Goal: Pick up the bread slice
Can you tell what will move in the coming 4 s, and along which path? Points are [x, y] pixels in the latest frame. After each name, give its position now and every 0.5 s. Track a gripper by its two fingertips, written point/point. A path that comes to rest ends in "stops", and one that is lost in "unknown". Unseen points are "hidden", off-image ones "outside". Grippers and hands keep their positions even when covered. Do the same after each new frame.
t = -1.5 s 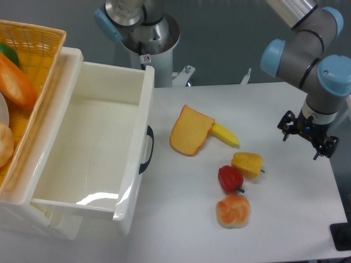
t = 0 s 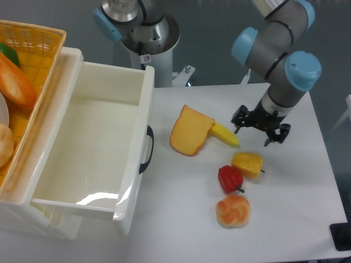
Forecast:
bread slice: [191, 130] [191, 130] [191, 130] [191, 130] [186, 129] [190, 127] [218, 136] [257, 149] [296, 159]
gripper: [266, 142]/[239, 131] [234, 144]/[209, 133] [221, 140]/[200, 129] [215, 137]/[196, 127] [205, 132]/[197, 128] [205, 128]/[205, 128] [228, 135]/[228, 135] [274, 144]/[274, 144] [324, 154]/[324, 154]

